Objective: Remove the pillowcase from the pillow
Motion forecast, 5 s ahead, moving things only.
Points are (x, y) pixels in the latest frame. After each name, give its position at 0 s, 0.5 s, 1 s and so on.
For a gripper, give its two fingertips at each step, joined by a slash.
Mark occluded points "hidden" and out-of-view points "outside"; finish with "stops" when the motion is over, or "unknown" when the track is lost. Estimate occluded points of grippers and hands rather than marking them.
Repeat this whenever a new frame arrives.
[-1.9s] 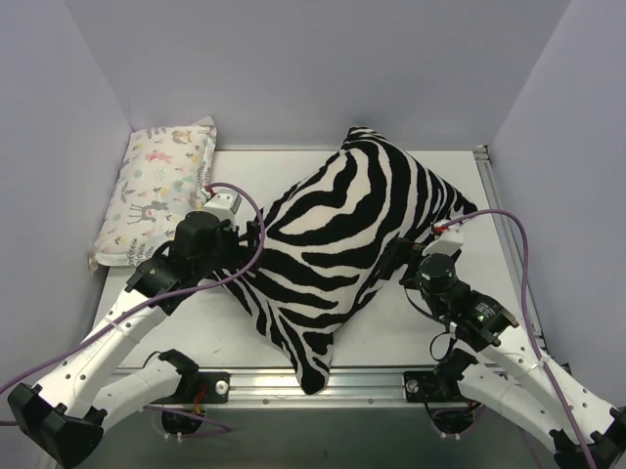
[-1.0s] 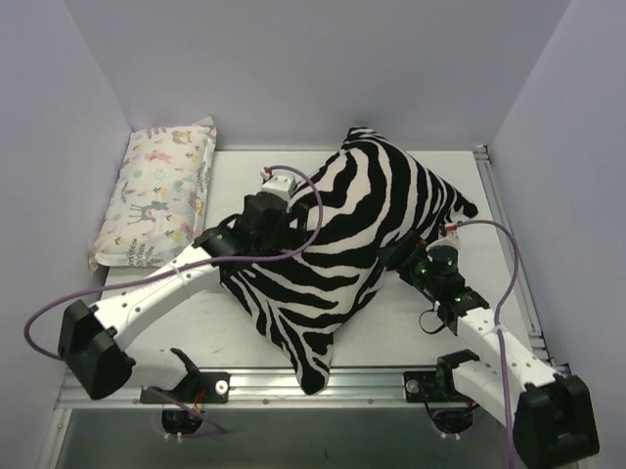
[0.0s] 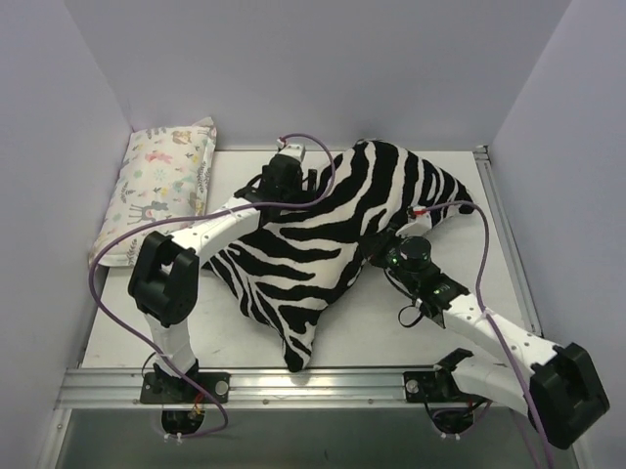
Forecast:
zebra and grey pillowcase: (326, 232) (346, 250) (359, 260) (357, 255) (349, 242) (338, 221) (338, 213) (338, 211) (332, 209) (320, 207) (317, 207)
robot's left gripper: (284, 197)/(314, 200) (305, 220)/(335, 228) (262, 182)/(297, 180) (264, 236)/(300, 237) (268, 254)/(283, 253) (251, 184)/(251, 184) (254, 168)/(254, 168) (249, 163)/(249, 163) (255, 165)/(278, 165) (364, 186)/(398, 199) (378, 207)/(394, 212)
robot's right gripper: (359, 238)/(359, 238) (344, 206)/(345, 206) (348, 201)/(349, 201) (341, 194)/(342, 194) (356, 160)/(384, 168) (405, 206)/(432, 220) (405, 216)/(434, 229) (443, 224)/(466, 247) (423, 229)/(424, 231) (407, 230)/(407, 231) (407, 235)/(408, 236)

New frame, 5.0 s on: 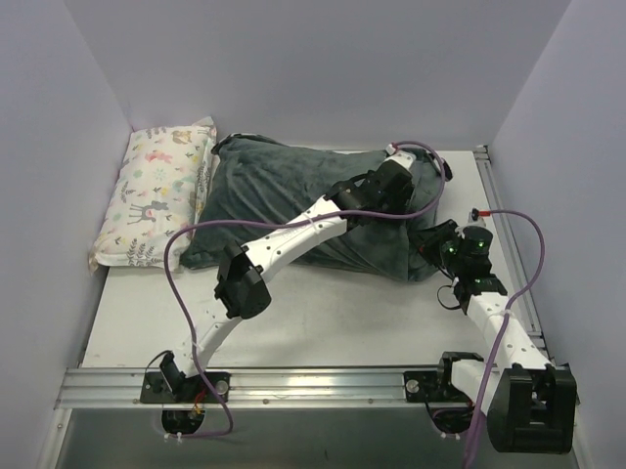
zebra and grey pillowcase: (317, 207) (317, 209) (314, 210) (312, 210) (306, 210) (300, 208) (293, 202) stops
white pillow: hidden (321, 209) (320, 210) (319, 210) (319, 210) (313, 208) (301, 201) (298, 199) stops
robot's left gripper: (376, 206)/(398, 214) (342, 202)/(343, 202) (317, 213)/(317, 213) (321, 212)/(321, 212) (315, 208)/(315, 208) (321, 215)/(321, 215) (313, 210)/(323, 210) (317, 201)/(346, 207) (358, 181)/(389, 191) (353, 202)/(369, 205) (365, 197)/(365, 197)
robot's right gripper: (407, 235)/(407, 236) (411, 241)/(412, 242) (404, 236)/(419, 247) (369, 218)/(397, 223) (436, 240)/(437, 240) (398, 246)/(399, 248) (378, 207)/(377, 209) (370, 204)/(370, 205) (369, 208)/(369, 208) (370, 217)/(370, 217) (382, 229)/(382, 230)

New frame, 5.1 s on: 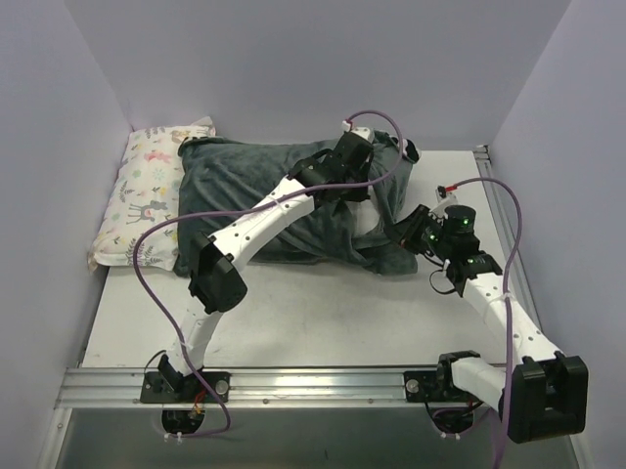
zebra and grey pillowcase: (291, 203) (285, 203) (283, 210) (277, 217) (275, 223) (275, 222) (269, 221) (278, 225) (284, 230) (289, 231) (295, 233)
white pillow: (295, 203) (292, 203) (289, 212) (285, 219) (289, 229) (295, 237) (296, 243) (304, 249) (307, 247) (309, 247) (313, 245)
robot's left gripper: (364, 191)/(364, 191) (346, 175)/(346, 175) (323, 214)/(323, 214) (331, 225)/(331, 225) (328, 251)/(328, 251) (303, 278)/(303, 278) (315, 302)/(315, 302) (347, 304)/(350, 305) (359, 257)/(385, 267) (321, 205)/(350, 210) (333, 206)/(333, 206)
robot's right gripper: (383, 232)/(384, 233) (391, 245)/(392, 246) (384, 235)/(393, 240) (369, 233)/(397, 234) (404, 215)/(405, 215) (408, 219)/(409, 219) (372, 198)/(384, 206) (404, 183)/(428, 196) (405, 250)/(430, 264) (377, 255)/(400, 268) (378, 257)/(379, 258)

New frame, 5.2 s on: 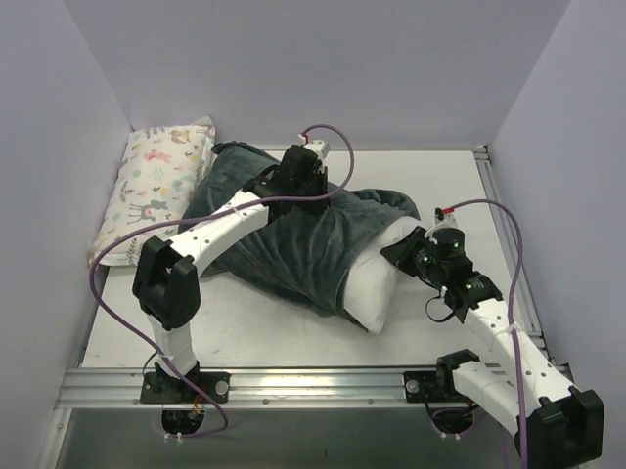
zebra and grey pillowcase: (297, 234) (302, 243) (317, 245) (312, 242) (307, 237) (301, 230) (296, 233) (297, 236) (298, 234) (293, 235) (286, 234)
white pillow: (315, 244) (338, 246) (350, 248) (342, 246) (341, 243) (341, 236) (335, 241) (335, 248) (338, 245) (343, 247) (340, 252)
robot's left gripper: (329, 203)/(329, 203) (254, 176)/(254, 176) (263, 202)/(292, 200) (266, 280)/(298, 273) (275, 246)/(277, 246) (205, 220)/(205, 220) (227, 218)/(227, 218) (231, 220)/(231, 220) (235, 213)/(235, 213) (240, 196)/(240, 196) (235, 149)/(235, 149)
robot's right gripper: (384, 252)/(385, 252) (443, 233)/(444, 235) (443, 235)/(444, 236) (428, 236)/(430, 237) (430, 238)/(432, 239) (435, 229)/(437, 231) (414, 224)/(438, 238) (404, 251)/(440, 251) (369, 291)/(402, 268) (377, 253)/(379, 252) (400, 226)/(402, 225)

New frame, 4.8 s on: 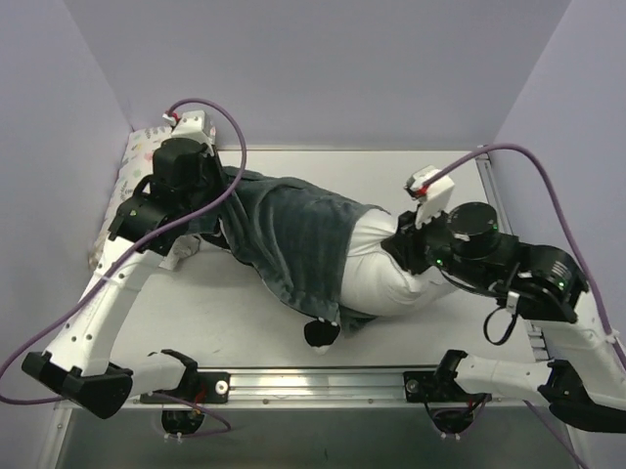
zebra and grey pillowcase: (286, 239) (286, 227) (292, 229) (297, 225) (297, 224) (297, 224) (297, 221) (308, 222) (315, 224) (313, 223) (298, 218)
white pillow: (346, 254) (331, 248) (340, 259) (345, 259) (345, 258) (345, 258) (344, 254) (362, 250) (377, 249) (381, 248) (374, 243)
robot's left gripper: (226, 176)/(226, 176) (273, 166)/(288, 166) (255, 146)/(291, 147) (263, 195)/(294, 198) (276, 197)/(289, 198) (270, 198)/(298, 200) (287, 201)/(289, 201) (242, 189)/(242, 189) (228, 192)/(238, 189) (292, 200)/(322, 203) (303, 207)/(303, 207)
robot's right gripper: (382, 241)/(384, 240) (390, 222)/(391, 222) (393, 218)/(408, 225) (409, 191)/(438, 205) (384, 258)/(414, 266) (367, 254)/(393, 262) (375, 250)/(376, 250) (429, 234)/(430, 235) (435, 236)/(437, 237) (431, 241)/(433, 242) (429, 239)/(431, 240)

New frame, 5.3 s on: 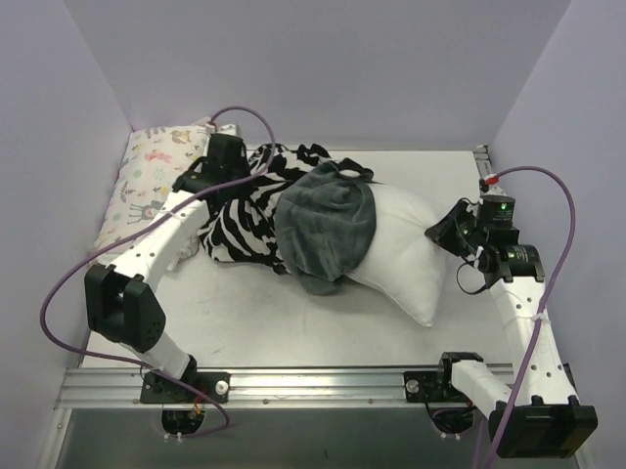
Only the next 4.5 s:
zebra and grey pillowcase: (288, 215) (267, 218) (268, 219) (268, 217) (266, 212) (275, 209) (284, 207) (287, 207) (267, 228) (276, 247)
white pillow: (370, 240) (347, 243) (347, 245) (349, 246) (354, 245) (362, 242) (370, 248) (377, 255) (370, 270) (376, 277)
robot's left gripper: (248, 186)/(248, 186) (234, 198)/(234, 198) (248, 201)/(255, 200) (249, 200)/(282, 200) (291, 248)/(316, 253) (241, 212)/(241, 212) (249, 227)/(249, 227) (251, 228)/(251, 228) (249, 223)/(249, 223) (227, 156)/(249, 152)
robot's right gripper: (430, 233)/(431, 234) (420, 228)/(430, 233) (343, 252)/(375, 242) (354, 247)/(355, 247) (356, 245)/(357, 245) (398, 231)/(399, 231) (376, 243)/(401, 238) (320, 268)/(347, 242) (329, 250)/(330, 249) (358, 220)/(359, 220)

